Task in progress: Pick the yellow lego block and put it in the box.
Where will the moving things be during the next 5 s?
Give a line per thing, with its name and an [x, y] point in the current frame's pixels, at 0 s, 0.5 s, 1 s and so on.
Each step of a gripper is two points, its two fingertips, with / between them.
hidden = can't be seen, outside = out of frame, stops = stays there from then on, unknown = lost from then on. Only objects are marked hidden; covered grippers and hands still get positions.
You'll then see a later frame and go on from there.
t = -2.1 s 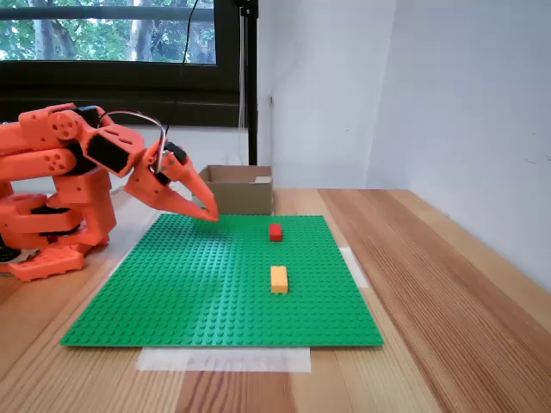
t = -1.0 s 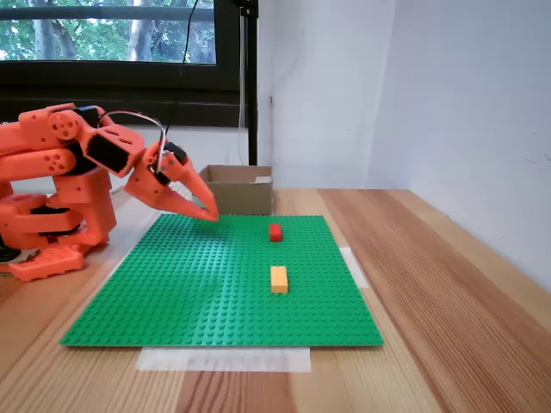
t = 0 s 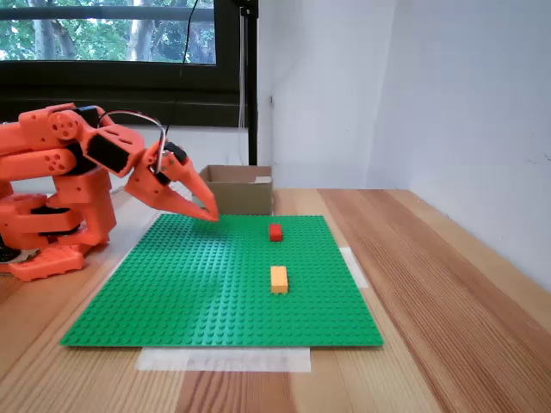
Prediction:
gripper: [214, 231]/[214, 231] [214, 231]/[214, 231] [214, 231]/[214, 231] [214, 232]/[214, 232] [214, 232]/[214, 232] [209, 226]/[209, 226] [210, 203]/[210, 203] [218, 210]/[219, 210] [228, 239]/[231, 238] [233, 264]/[238, 263] [251, 272]/[257, 271]

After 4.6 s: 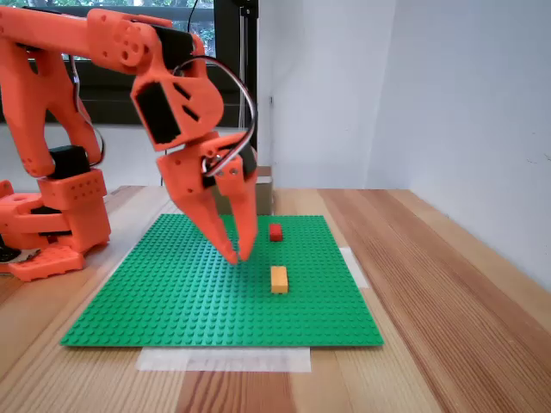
gripper: [237, 265]/[242, 264] [250, 272]/[256, 271] [265, 270]/[273, 269] [267, 270]/[287, 270] [266, 279]/[287, 279] [267, 279]/[287, 280] [269, 283]/[289, 283] [270, 285]/[289, 285] [270, 285]/[288, 285] [270, 287]/[285, 287] [273, 291]/[286, 291]

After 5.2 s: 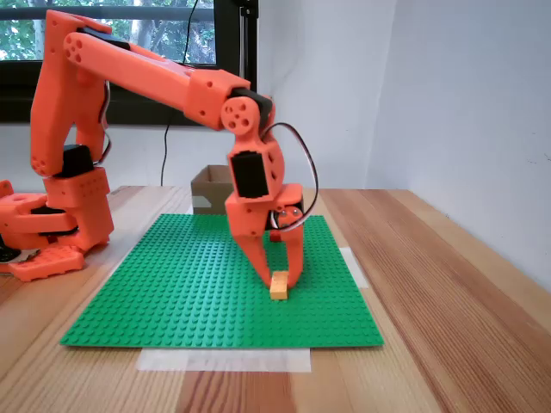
yellow lego block: [279, 285] [275, 277] [271, 240] [264, 205] [256, 168] [251, 156] [246, 150] [242, 141] [231, 150] [233, 161] [234, 176]
gripper: [271, 292]/[284, 292] [269, 283]/[282, 283] [268, 251]/[281, 249] [262, 214]/[274, 209] [253, 173]/[264, 167] [242, 159]/[252, 154] [236, 144]/[244, 140] [239, 148]/[246, 144] [227, 152]/[235, 149] [230, 165]/[237, 162] [230, 179]/[237, 177]

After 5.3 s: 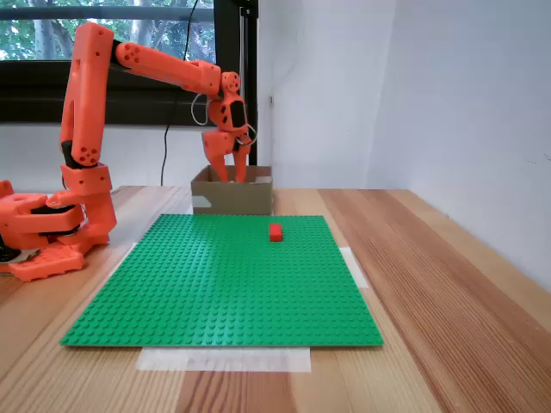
gripper: [230, 191]/[237, 189] [235, 195]/[242, 193] [235, 193]/[248, 190] [237, 170]/[248, 166] [240, 151]/[250, 144] [236, 143]/[244, 136] [230, 154]/[235, 149] [220, 157]/[224, 153] [211, 179]/[214, 176] [197, 196]/[197, 196] [197, 213]/[197, 213]

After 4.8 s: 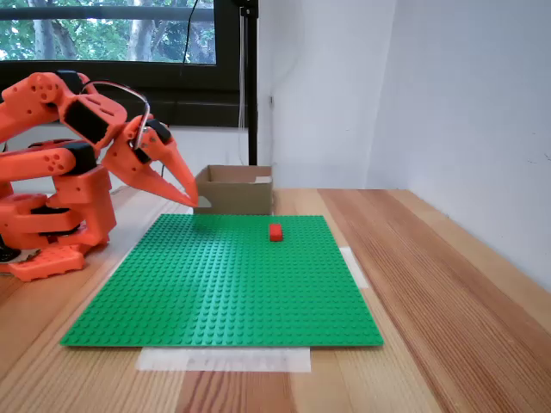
gripper: [197, 206]/[197, 206] [197, 226]/[197, 226] [199, 238]/[199, 238] stops

